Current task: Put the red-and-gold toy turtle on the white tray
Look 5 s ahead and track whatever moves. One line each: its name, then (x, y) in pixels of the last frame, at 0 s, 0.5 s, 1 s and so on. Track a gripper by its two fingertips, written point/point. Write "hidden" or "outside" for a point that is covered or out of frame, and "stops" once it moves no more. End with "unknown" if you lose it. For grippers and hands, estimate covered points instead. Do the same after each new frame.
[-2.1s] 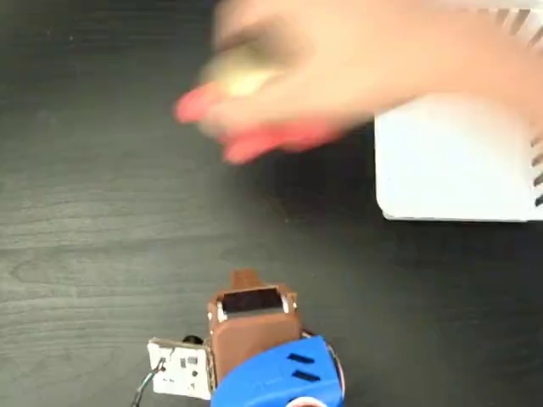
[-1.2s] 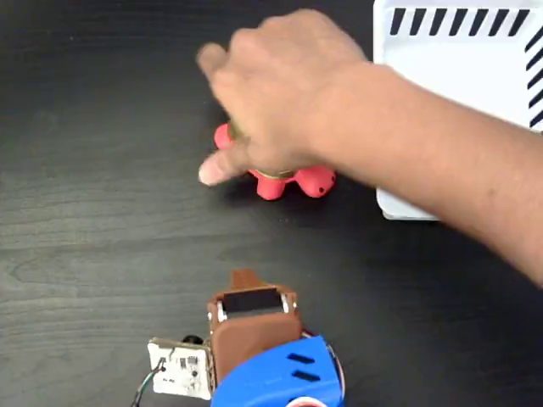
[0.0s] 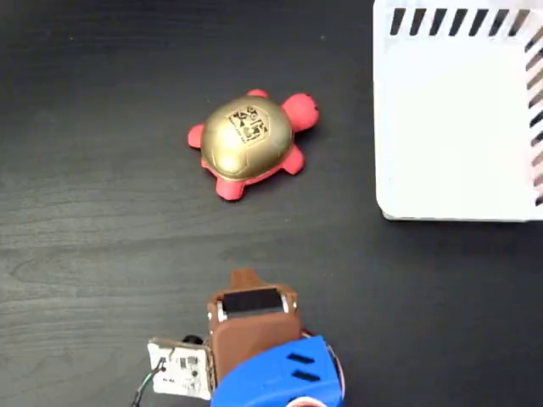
robot gripper: (249, 271)/(238, 272) (249, 271)/(238, 272) (249, 271)/(238, 272) (249, 271)/(238, 272) (249, 271)/(238, 272) (249, 271)/(238, 272) (250, 271)/(238, 272) (249, 257)/(237, 258) (247, 192)/(233, 192) (266, 144)/(244, 126) (280, 162)/(232, 101)

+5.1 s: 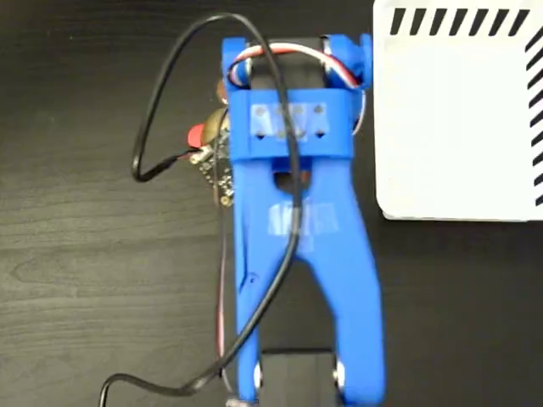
red-and-gold toy turtle: (252, 142) (252, 142) (252, 142) (251, 142) (251, 140) (263, 113) (289, 54) (430, 48) (462, 71) (460, 86) (468, 87)
robot gripper: (282, 165)/(231, 98) (274, 167)/(224, 100) (269, 172)/(223, 106) (266, 172)/(226, 108) (264, 172)/(228, 109) (277, 141)/(243, 79) (306, 75)/(272, 13) (437, 77)/(425, 13) (465, 106)/(465, 39) (462, 123)/(464, 55) (469, 126)/(474, 55)

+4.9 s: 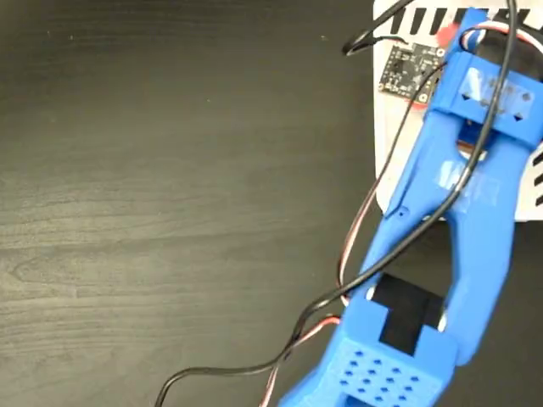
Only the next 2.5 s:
red-and-gold toy turtle: (469, 86) (460, 87) (454, 93) stops
robot gripper: (470, 124)/(473, 56) (465, 137)/(480, 46) (363, 61)/(355, 19) (289, 89)/(271, 81) (262, 210)/(248, 209) (253, 259)/(241, 260)

